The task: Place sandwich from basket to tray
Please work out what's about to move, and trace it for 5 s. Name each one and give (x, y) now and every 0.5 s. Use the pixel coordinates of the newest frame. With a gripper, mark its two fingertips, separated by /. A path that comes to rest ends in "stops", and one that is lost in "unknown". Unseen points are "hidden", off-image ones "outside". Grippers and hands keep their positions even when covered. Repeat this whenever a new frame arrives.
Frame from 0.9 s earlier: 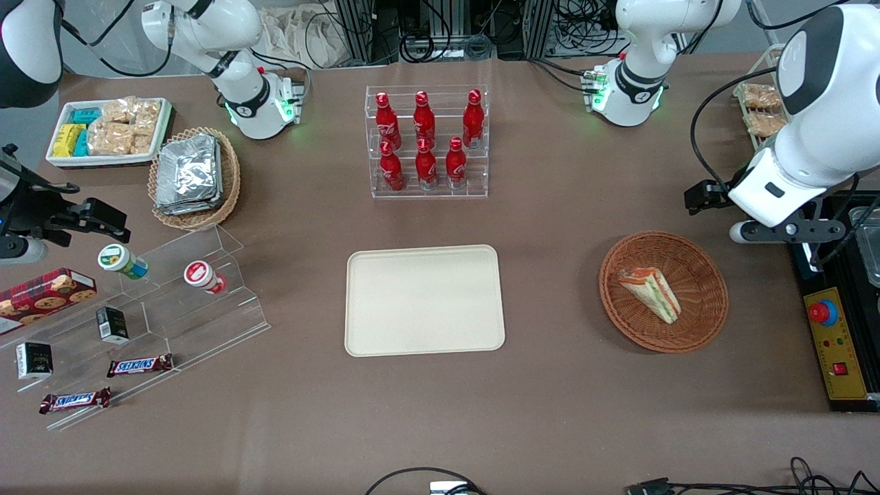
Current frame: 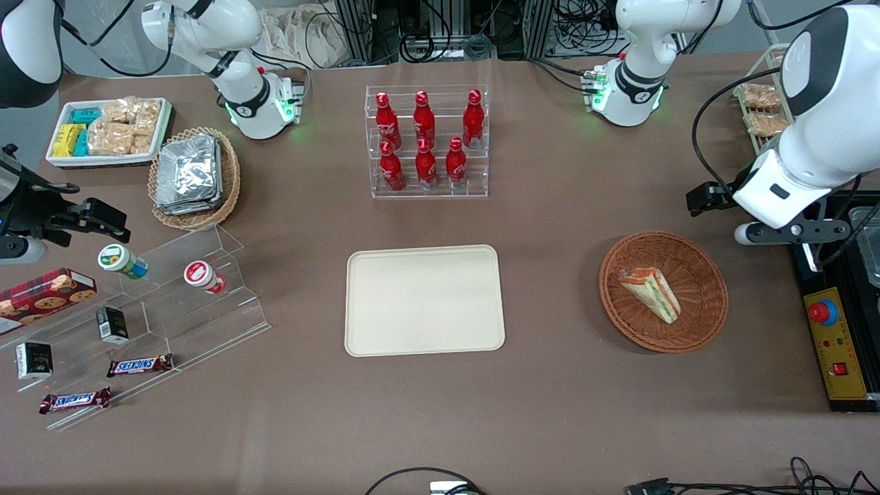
triangular sandwich: (652, 293) (652, 293) (652, 293) (652, 293) (652, 293) (656, 292) (675, 284) (602, 294) hidden hidden hidden
gripper: (694, 212)/(747, 209) (683, 228)/(726, 208) (664, 261)/(697, 236) (650, 292)/(679, 267) (636, 299)/(663, 276) (645, 290)/(656, 281) (672, 273)/(685, 274) (599, 273)/(609, 275) (511, 280)/(520, 281) (488, 292)/(496, 293) (472, 290)/(480, 291)

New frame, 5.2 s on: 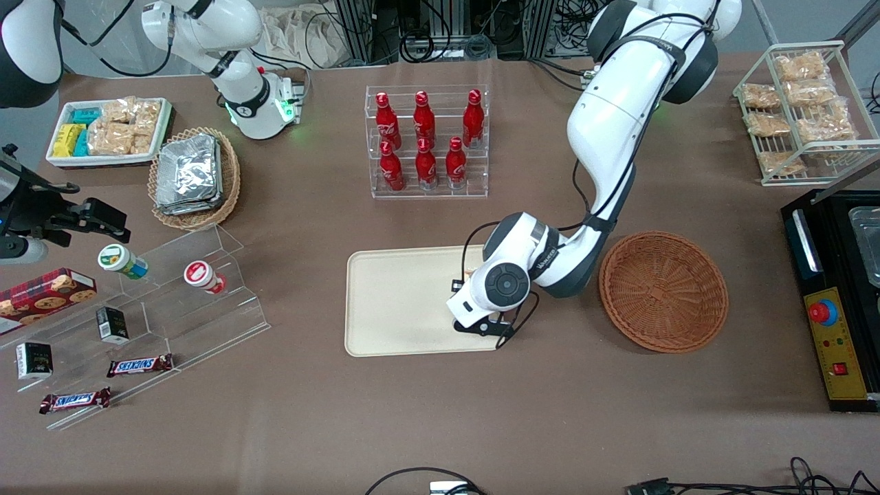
gripper: (472, 290)/(480, 291) (475, 291)/(482, 291) (472, 291)/(489, 292) (484, 296)/(525, 298) (567, 276)/(617, 271) (656, 225)/(714, 221) (648, 229)/(702, 227) (659, 219)/(713, 218) (668, 217)/(721, 215) (681, 211)/(733, 208) (684, 213)/(736, 210)

